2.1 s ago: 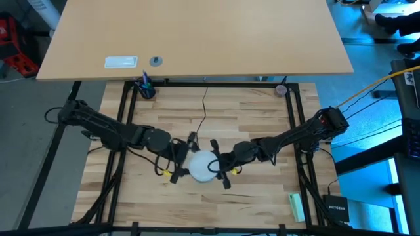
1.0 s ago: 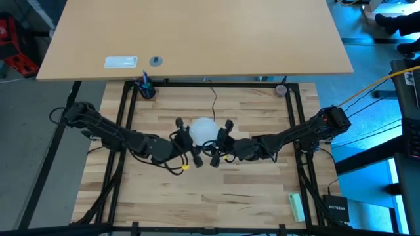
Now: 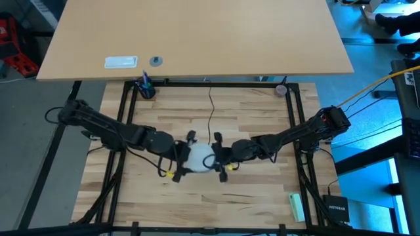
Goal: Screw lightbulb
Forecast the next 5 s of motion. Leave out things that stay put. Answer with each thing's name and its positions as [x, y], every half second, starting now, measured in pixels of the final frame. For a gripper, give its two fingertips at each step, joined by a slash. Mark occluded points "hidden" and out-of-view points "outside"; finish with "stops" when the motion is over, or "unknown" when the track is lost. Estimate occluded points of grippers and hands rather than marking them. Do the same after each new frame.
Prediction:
white light bulb: [200, 157] [199, 150] [199, 150] [200, 149] [201, 143] [201, 143] [204, 139] [205, 137] [207, 135] [207, 131] [207, 129]
chrome lamp socket with cord: [200, 162] [200, 155] [200, 155] [200, 155] [202, 151] [202, 151] [204, 148] [205, 147] [207, 145] [207, 141] [207, 139]
robot's left gripper: [208, 157]/[203, 172] [191, 151]/[190, 167] [190, 152]/[191, 166] [188, 154]/[189, 167] [188, 151]/[190, 164] [189, 151]/[191, 165] [194, 143]/[198, 154] [197, 137]/[204, 148] [201, 136]/[209, 146] [205, 130]/[212, 140] [206, 129]/[212, 137]
robot's right gripper: [200, 165]/[199, 156] [202, 159]/[204, 151] [200, 157]/[203, 150] [199, 160]/[203, 150] [204, 160]/[209, 147] [220, 165]/[222, 150] [221, 156]/[224, 141] [217, 149]/[219, 133] [216, 144]/[219, 128] [217, 153]/[217, 137] [217, 152]/[218, 136]

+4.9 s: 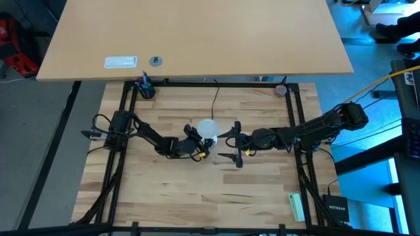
white light bulb: [207, 130] [204, 128] [200, 126] [199, 127] [206, 145] [212, 163] [210, 163] [209, 153] [207, 143] [216, 167] [209, 138]
chrome lamp socket with cord: [207, 140] [206, 138] [204, 137] [203, 140] [202, 157] [202, 174] [203, 174] [203, 164] [204, 153] [202, 178] [203, 152]
robot's left gripper: [206, 130]/[212, 139] [209, 133]/[212, 138] [209, 131]/[212, 137] [204, 130]/[208, 137] [208, 136]/[211, 144] [210, 165]/[209, 174] [211, 164]/[209, 173] [206, 138]/[209, 146] [209, 147]/[210, 156] [210, 176]/[206, 185] [208, 145]/[209, 154]
robot's right gripper: [217, 153]/[217, 137] [217, 151]/[218, 135] [213, 150]/[214, 135] [202, 142]/[206, 124] [199, 142]/[201, 131] [207, 174]/[202, 165] [205, 169]/[200, 155] [200, 148]/[203, 128] [200, 148]/[200, 138] [211, 182]/[205, 174] [208, 147]/[210, 125]

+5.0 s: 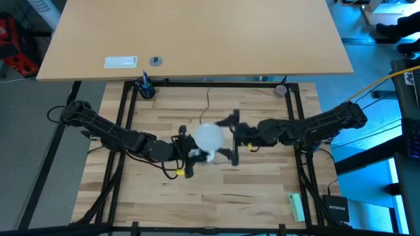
white light bulb: [209, 138] [210, 148] [211, 159] [208, 152] [204, 135] [203, 132] [201, 137] [215, 168] [211, 151] [207, 135] [211, 152]
chrome lamp socket with cord: [203, 152] [204, 161] [205, 170] [204, 163] [202, 147] [201, 144] [200, 147] [204, 178] [203, 163] [203, 147] [205, 164]
robot's left gripper: [208, 145]/[209, 154] [205, 135]/[209, 143] [211, 148]/[213, 157] [212, 175]/[208, 184] [209, 140]/[212, 149] [203, 132]/[207, 140] [207, 139]/[211, 147] [212, 175]/[209, 184] [209, 144]/[212, 153] [206, 136]/[210, 144] [213, 155]/[214, 164]
robot's right gripper: [208, 147]/[210, 125] [199, 140]/[204, 123] [200, 150]/[199, 142] [210, 178]/[205, 170] [210, 141]/[214, 120] [198, 144]/[203, 126] [199, 141]/[201, 134] [211, 177]/[207, 170] [209, 147]/[211, 127] [197, 146]/[201, 127] [200, 156]/[199, 147]

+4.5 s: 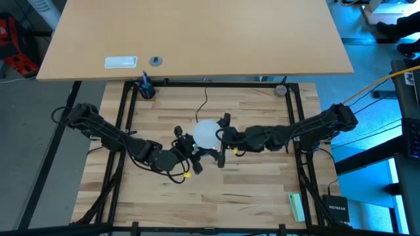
white light bulb: [207, 135] [211, 152] [214, 170] [209, 146] [198, 127] [204, 141] [210, 155] [215, 167] [207, 146] [202, 136] [206, 141]
chrome lamp socket with cord: [203, 147] [205, 164] [207, 181] [205, 160] [198, 140] [200, 154] [203, 167] [204, 179] [202, 159] [199, 148] [202, 152]
robot's left gripper: [206, 136]/[210, 144] [213, 155]/[214, 164] [214, 180]/[209, 188] [211, 153]/[212, 162] [199, 130]/[204, 137] [200, 131]/[205, 138] [205, 140]/[209, 148] [211, 177]/[208, 187] [211, 153]/[212, 162] [202, 135]/[207, 143] [205, 140]/[209, 148]
robot's right gripper: [197, 146]/[201, 127] [200, 156]/[199, 147] [207, 182]/[201, 174] [208, 156]/[206, 133] [203, 136]/[210, 116] [193, 137]/[201, 118] [195, 142]/[197, 133] [213, 182]/[206, 174] [205, 158]/[202, 138] [196, 143]/[200, 125] [197, 143]/[197, 135]

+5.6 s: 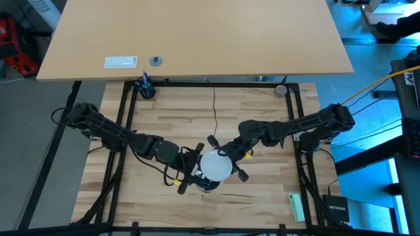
white light bulb: [215, 166] [209, 148] [204, 129] [207, 136] [213, 155] [219, 157] [225, 149] [230, 140] [233, 138] [234, 141] [235, 144]
chrome lamp socket with cord: [207, 179] [205, 162] [202, 144] [202, 152] [202, 175] [203, 177] [203, 166] [204, 156] [204, 151] stops
robot's left gripper: [214, 176]/[211, 185] [212, 156]/[213, 165] [203, 133]/[207, 140] [204, 134]/[208, 142] [212, 171]/[210, 180] [208, 163]/[208, 171] [210, 146]/[212, 153] [209, 145]/[211, 152] [206, 143]/[210, 154] [196, 139]/[200, 151] [196, 139]/[200, 152]
robot's right gripper: [211, 181]/[205, 174] [211, 164]/[205, 144] [200, 141]/[205, 123] [196, 133]/[198, 126] [211, 173]/[205, 166] [210, 164]/[206, 157] [221, 133]/[223, 127] [230, 140]/[232, 135] [236, 147]/[238, 142] [238, 149]/[240, 144] [241, 150]/[245, 141]

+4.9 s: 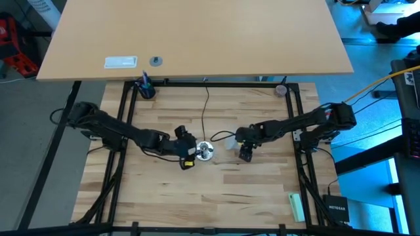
white light bulb: [236, 142] [235, 149] [234, 155] [235, 158] stops
robot's left gripper: [197, 140]/[200, 152] [192, 135]/[194, 148] [173, 126]/[176, 139] [172, 135]/[170, 148] [167, 127]/[166, 140] [163, 125]/[163, 138] stops
robot's right gripper: [240, 151]/[244, 143] [241, 141]/[244, 131] [245, 131]/[248, 121] [250, 140]/[250, 130] [262, 135]/[261, 125] [260, 137]/[259, 127] [259, 139]/[258, 129] [259, 131]/[260, 122] stops

